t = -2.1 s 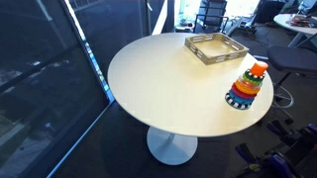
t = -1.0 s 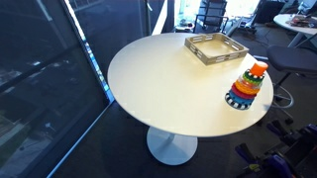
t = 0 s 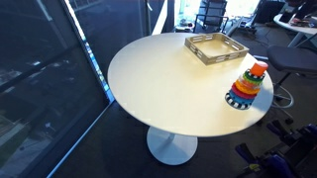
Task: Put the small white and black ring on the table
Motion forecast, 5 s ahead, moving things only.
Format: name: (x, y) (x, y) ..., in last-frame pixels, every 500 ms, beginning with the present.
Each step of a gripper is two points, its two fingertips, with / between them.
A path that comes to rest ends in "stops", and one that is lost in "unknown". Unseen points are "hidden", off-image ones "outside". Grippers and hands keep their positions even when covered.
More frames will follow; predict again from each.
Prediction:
small white and black ring: (255, 75) (255, 75) (255, 75) (255, 75) (255, 75) (255, 75) (255, 75) (256, 72) (258, 65) (262, 55) (265, 45)
gripper: (299, 19)/(285, 23) (298, 22)/(283, 25) (278, 43)/(265, 48) (264, 60)/(251, 67) (262, 66)/(249, 73) (261, 68)/(248, 76) (258, 71)/(249, 77) (258, 70)/(250, 75) (262, 65)/(253, 70) (268, 55)/(259, 60) (268, 44)/(258, 48)

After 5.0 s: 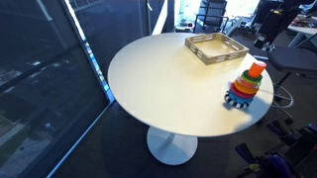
small white and black ring: (265, 45) (271, 47) (271, 52) (264, 61) (260, 67) hidden hidden hidden hidden hidden hidden
gripper: (268, 44)/(258, 48) (274, 45)/(264, 47) (276, 52)/(265, 54) (269, 62)/(258, 64) (263, 70)/(252, 72) (259, 76)/(248, 78) (256, 79)/(246, 81) (258, 78)/(243, 81) (259, 75)/(245, 79) (260, 63)/(246, 66) (268, 55)/(253, 58)

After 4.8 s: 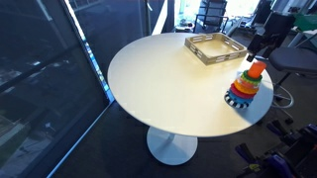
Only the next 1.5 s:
gripper: (264, 58)/(250, 62) (275, 48)/(259, 52) (292, 41)/(275, 46) (297, 41)/(278, 45)

